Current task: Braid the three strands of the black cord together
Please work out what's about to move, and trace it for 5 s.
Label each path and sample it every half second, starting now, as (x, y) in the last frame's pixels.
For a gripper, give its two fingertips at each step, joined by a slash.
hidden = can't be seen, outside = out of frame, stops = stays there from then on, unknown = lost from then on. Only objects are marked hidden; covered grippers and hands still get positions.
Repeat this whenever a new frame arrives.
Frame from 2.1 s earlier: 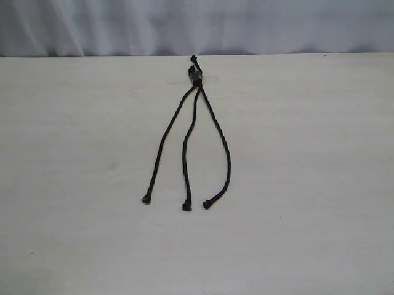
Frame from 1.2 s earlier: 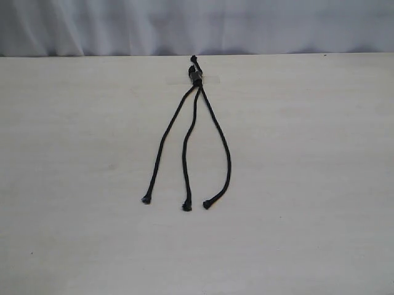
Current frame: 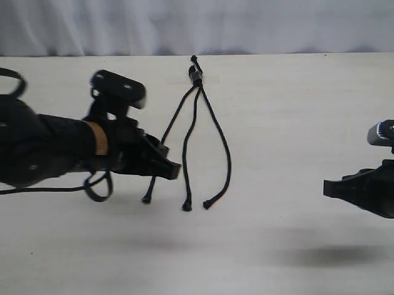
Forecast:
black three-strand cord: (191, 139) (191, 139) (187, 133) (183, 128) (180, 127) (179, 132) (179, 135) (179, 135) (179, 135) (190, 132) (202, 128)
robot's left gripper: (150, 149)/(165, 155) (190, 180)/(208, 193) (193, 191)/(194, 191) (141, 119)/(142, 119) (100, 126)/(101, 126) (87, 156)/(103, 161) (72, 131)/(91, 136) (69, 87)/(69, 87) (66, 76)/(66, 76) stops
robot's right gripper: (342, 185)/(345, 185) (342, 183)/(345, 183) (342, 183)/(345, 183) (342, 181)/(345, 182) (342, 181)/(345, 181) (343, 178)/(345, 178) (268, 147)/(288, 142) (140, 174)/(162, 162) (143, 183)/(162, 171) (163, 170)/(165, 168) (268, 101)/(270, 100)

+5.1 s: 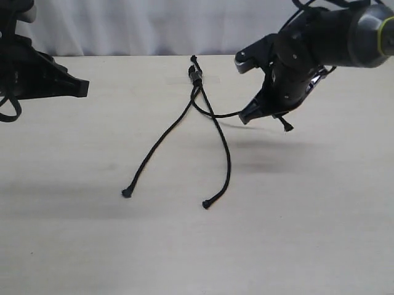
black three-strand cord: (204, 128) (205, 130) (206, 132) (206, 134) (206, 134) (205, 134) (203, 132) (189, 126) (183, 132) stops
robot's left gripper: (65, 76)/(66, 76) (66, 78)/(67, 79) (126, 100)/(146, 109) (209, 171)/(226, 186) (220, 196)/(235, 211) (214, 187)/(228, 200) (214, 182)/(215, 183) (137, 118)/(138, 119) (120, 150)/(120, 150) (110, 128)/(124, 136) (16, 50)/(16, 50)
robot's right gripper: (272, 114)/(274, 113) (270, 150)/(284, 143) (274, 80)/(284, 77) (293, 125)/(296, 124) (293, 133)/(296, 132) (293, 133)/(296, 132) (293, 132)/(296, 131) (293, 132)/(295, 131) (293, 132)/(295, 131) (288, 122)/(291, 122) (161, 142)/(185, 131)

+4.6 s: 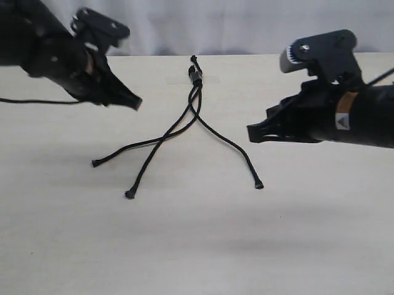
black three-strand cord: (182, 133) (184, 134) (186, 134) (189, 134) (201, 131) (208, 130) (193, 134) (195, 135) (198, 137) stops
robot's left gripper: (108, 98)/(113, 101) (20, 55)/(20, 55) (22, 51)/(22, 51) stops
robot's right gripper: (271, 116)/(273, 115) (144, 151)/(169, 139) (135, 173)/(159, 163) (161, 173)/(163, 171) (238, 122)/(240, 120) (252, 135)/(253, 133) (199, 181)/(200, 180) (221, 163)/(223, 161) (226, 166)/(246, 152) (243, 75)/(251, 71) (299, 69)/(302, 67)

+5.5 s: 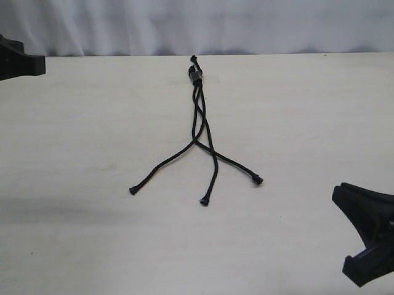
robot's left gripper: (22, 51)/(22, 51) (22, 51)/(22, 51) (22, 51)/(22, 51) (22, 51)/(22, 51) (16, 48)/(16, 48) outside outside outside outside outside outside
robot's right gripper: (333, 193)/(335, 192) (357, 177)/(360, 176) outside outside stops

